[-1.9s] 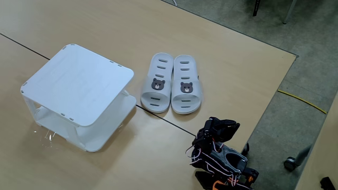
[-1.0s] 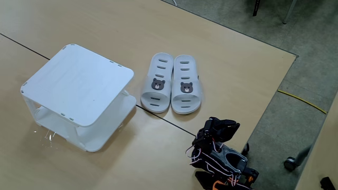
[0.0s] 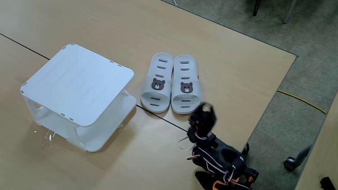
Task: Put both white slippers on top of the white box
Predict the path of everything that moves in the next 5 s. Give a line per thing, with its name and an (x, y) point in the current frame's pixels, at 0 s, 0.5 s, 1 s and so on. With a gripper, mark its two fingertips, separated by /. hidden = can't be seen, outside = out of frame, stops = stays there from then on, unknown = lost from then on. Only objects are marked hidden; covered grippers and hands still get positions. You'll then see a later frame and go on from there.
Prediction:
white slipper with bear face: (158, 83) (158, 83) (158, 83) (158, 83) (158, 83) (158, 82) (159, 78) (158, 75) (160, 49) (125, 63) (90, 78)
black robot gripper: (204, 102)/(212, 105) (157, 93)/(155, 96) (154, 108)/(153, 111) (155, 98)/(153, 106) (156, 89)/(152, 99) (157, 80)/(154, 91) (162, 73)/(158, 87) (161, 71)/(160, 79) (161, 42)/(160, 49) (130, 57)/(130, 63) (100, 71)/(101, 76)

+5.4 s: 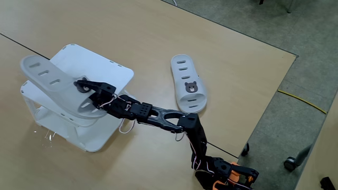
black robot gripper: (77, 81)/(79, 86) (74, 77)/(75, 82) (74, 78)/(78, 87) (75, 82)/(81, 98) (90, 85)/(93, 99) (116, 91)/(116, 100) (146, 102)/(146, 105) (177, 103)/(177, 107) (188, 90)/(187, 99) (190, 79)/(187, 90) (190, 68)/(186, 75)

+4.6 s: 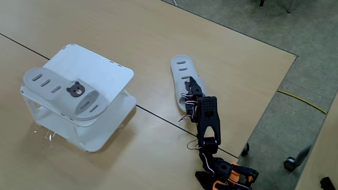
white slipper with bear face: (189, 85) (187, 78) (191, 49) (143, 51) (120, 53) (102, 56) (92, 61) (91, 65) (90, 69) stops
black robot gripper: (191, 77)/(187, 88) (190, 65)/(186, 70) (193, 37)/(191, 43) (144, 43)/(145, 48) (122, 44)/(123, 49) (104, 48)/(105, 52) (94, 53)/(96, 58) (92, 57)/(97, 67) (91, 61)/(98, 75) (95, 64)/(101, 79) (113, 62)/(114, 72)

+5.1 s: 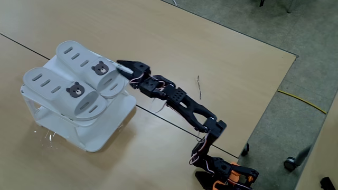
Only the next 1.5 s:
black robot gripper: (117, 61)/(117, 70) (155, 75)/(151, 77) (201, 103)/(200, 105) (233, 120)/(237, 123)

